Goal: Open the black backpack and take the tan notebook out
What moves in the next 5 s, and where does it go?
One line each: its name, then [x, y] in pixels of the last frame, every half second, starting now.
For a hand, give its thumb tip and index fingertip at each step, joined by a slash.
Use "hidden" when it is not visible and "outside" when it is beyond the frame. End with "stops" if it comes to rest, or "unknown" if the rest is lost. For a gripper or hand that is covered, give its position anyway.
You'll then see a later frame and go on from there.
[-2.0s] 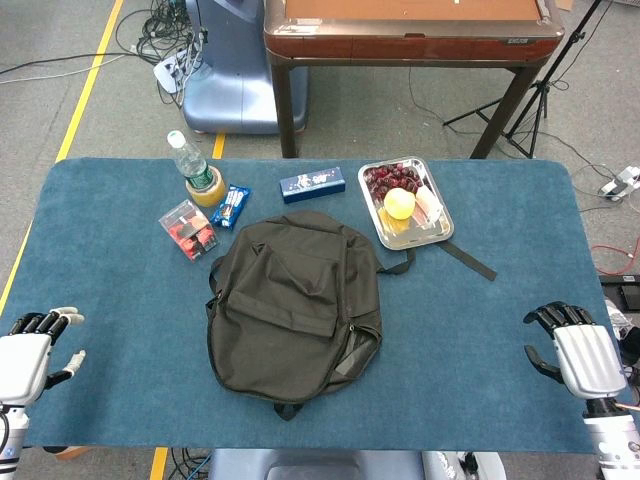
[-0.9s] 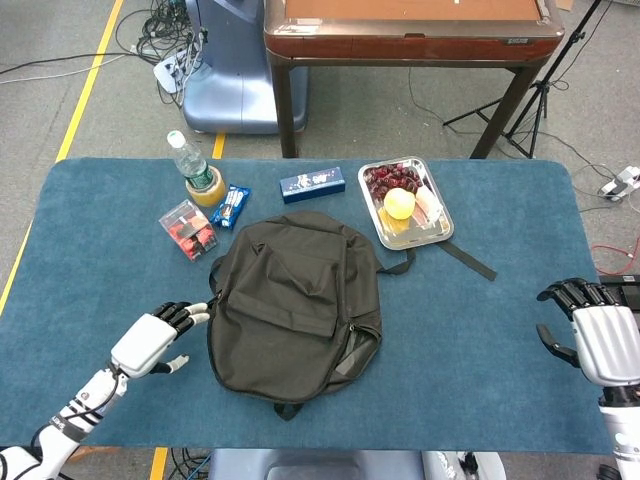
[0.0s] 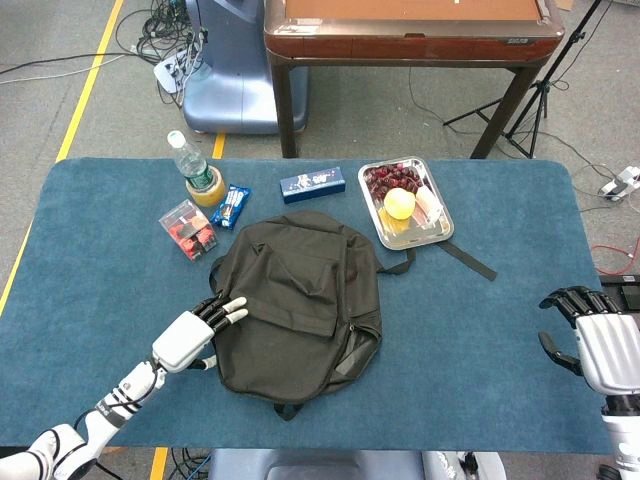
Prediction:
left robot hand: [217, 359]/[247, 312] [229, 354]/[261, 314] [237, 349]/[252, 335] [243, 330]/[253, 323] [245, 294]/[254, 287] [246, 277]/[251, 266] [246, 274]/[252, 263] [245, 272]/[250, 260] [242, 271]/[247, 259] [238, 272]/[243, 260] [233, 271]/[239, 259]
right robot hand: [541, 334]/[540, 306] [549, 337]/[549, 309] [553, 337]/[554, 310] [534, 342]/[532, 315] [458, 378]/[445, 352] [401, 400]/[379, 374] [361, 389]/[333, 360] [338, 367]/[314, 338] [326, 357]/[304, 329] [319, 353]/[297, 329] [307, 345]/[287, 323]

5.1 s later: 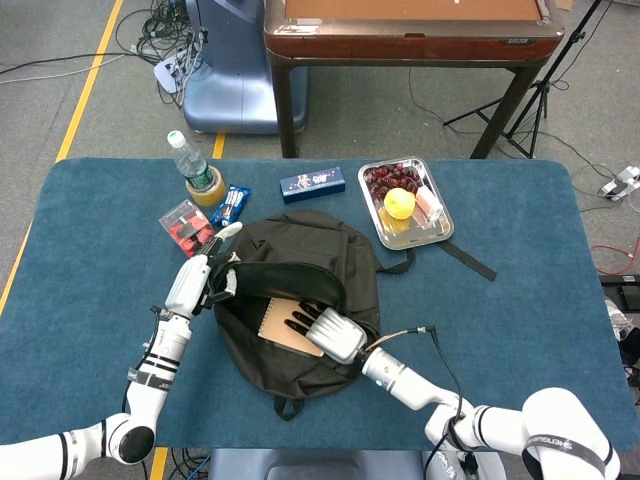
tan spiral notebook: [298, 320] [290, 317] [292, 322] [283, 333] [275, 347] [275, 351] [276, 357] [304, 344] [348, 311] [377, 284] [378, 264]
right robot hand: [305, 344]/[285, 322] [298, 339]/[281, 325] [292, 336]/[278, 324] [282, 342]/[268, 330] [281, 345]/[266, 334] [287, 344]/[273, 333] [302, 336]/[288, 323] [342, 323]/[330, 307] [397, 296]/[386, 279] [424, 267]/[414, 247] [408, 247]/[395, 225]

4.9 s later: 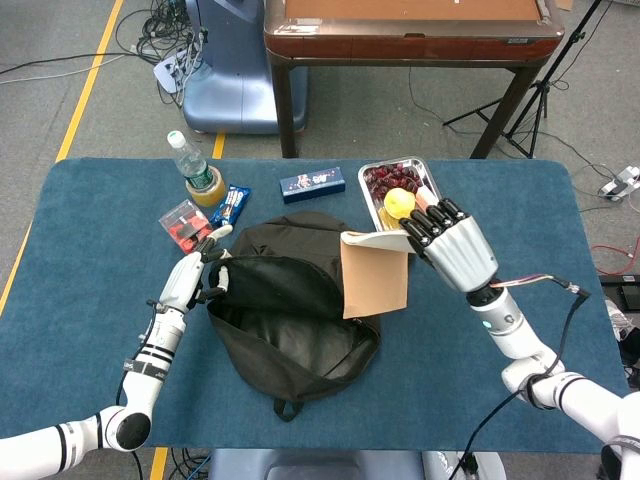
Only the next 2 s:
tan spiral notebook: [380, 262] [364, 277] [364, 298] [366, 308] [366, 311]
left robot hand: [224, 268]/[229, 255] [221, 268]/[227, 256] [220, 268]/[229, 259] [219, 278]/[229, 256] [195, 295]/[195, 249]
right robot hand: [413, 246]/[401, 223] [373, 256]/[359, 237] [374, 277]/[350, 243] [402, 280]/[377, 238] [439, 278]/[420, 231]

